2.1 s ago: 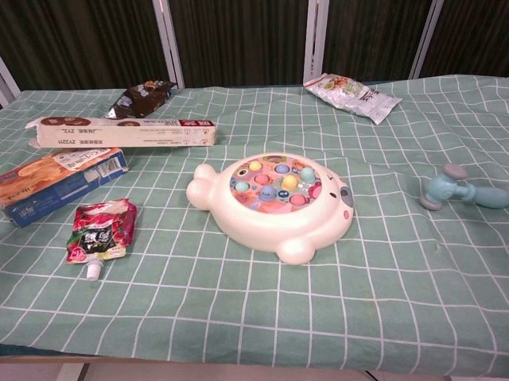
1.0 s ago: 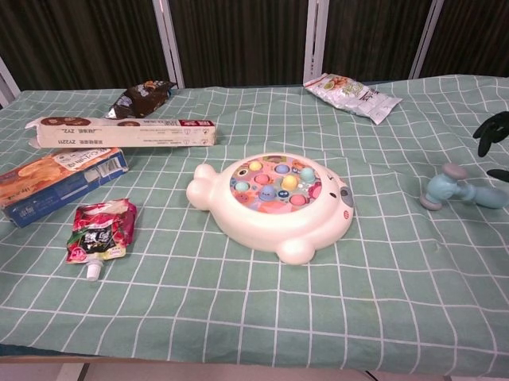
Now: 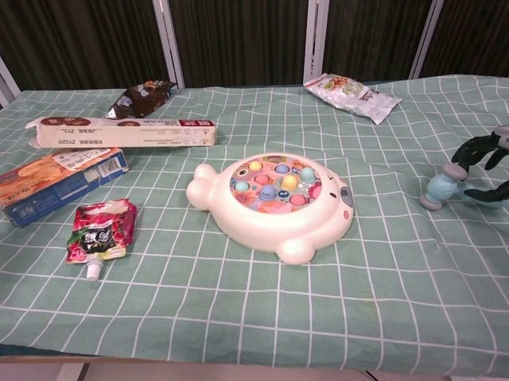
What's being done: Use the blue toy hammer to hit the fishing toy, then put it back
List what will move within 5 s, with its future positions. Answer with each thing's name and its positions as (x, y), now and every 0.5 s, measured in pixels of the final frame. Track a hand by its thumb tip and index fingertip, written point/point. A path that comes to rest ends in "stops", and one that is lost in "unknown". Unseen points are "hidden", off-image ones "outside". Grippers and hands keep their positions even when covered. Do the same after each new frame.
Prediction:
blue toy hammer: (463, 190) (463, 190) (463, 190) (463, 191) (463, 191) (463, 191) (463, 186) (462, 167) (464, 136) (465, 91) (429, 72)
black five-fingered robot hand: (464, 192)/(453, 161) (461, 192)/(448, 165) (457, 194)/(445, 167) (454, 196)/(442, 169) (451, 196)/(441, 170) (449, 195)/(446, 168) (448, 190)/(447, 164) (445, 171)/(448, 145) (447, 137)/(455, 114) (451, 91)/(462, 70) (413, 75)/(421, 52)

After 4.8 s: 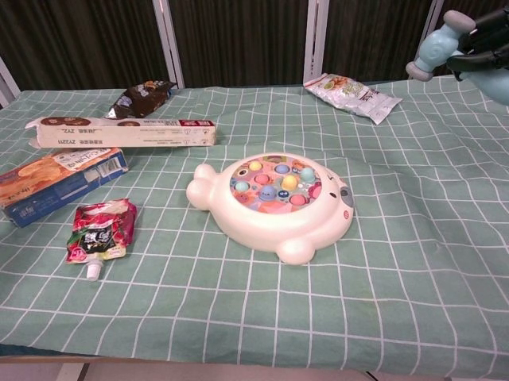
blue toy hammer: (461, 62) (381, 88) (328, 120) (305, 149) (300, 160) (296, 167) (302, 165) (322, 148) (323, 154) (324, 155) (337, 146)
black five-fingered robot hand: (447, 63)/(459, 42) (362, 93)/(363, 67) (306, 127)/(301, 98) (285, 157)/(279, 127) (281, 166)/(276, 137) (278, 174)/(272, 145) (283, 172)/(278, 143) (303, 154)/(300, 126) (305, 160)/(301, 133) (305, 160)/(301, 133) (318, 151)/(315, 124)

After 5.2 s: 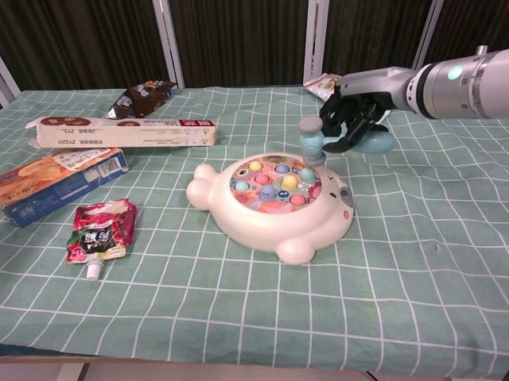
blue toy hammer: (343, 142) (341, 150) (358, 137) (421, 163) (477, 194) (492, 200) (492, 203) (501, 206) (505, 207) (507, 204) (507, 202)
black five-fingered robot hand: (323, 148)/(321, 121) (322, 156)/(320, 129) (337, 142)/(335, 115) (398, 168)/(391, 138) (460, 202)/(447, 171) (475, 208)/(462, 177) (474, 211)/(461, 180) (484, 213)/(469, 184) (487, 216)/(474, 188) (491, 213)/(477, 186) (494, 211)/(477, 185)

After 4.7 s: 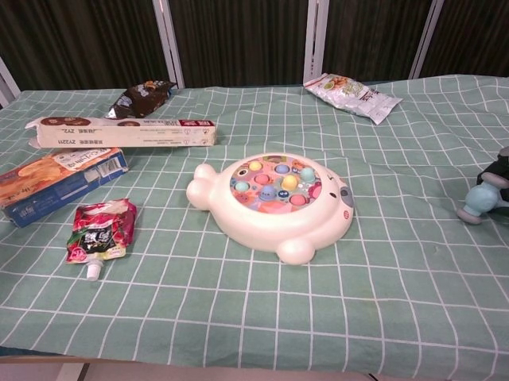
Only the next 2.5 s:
black five-fingered robot hand: (492, 210)/(478, 184) (495, 212)/(476, 185) (496, 212)/(472, 187) (497, 210)/(472, 189) (504, 205)/(474, 179) outside

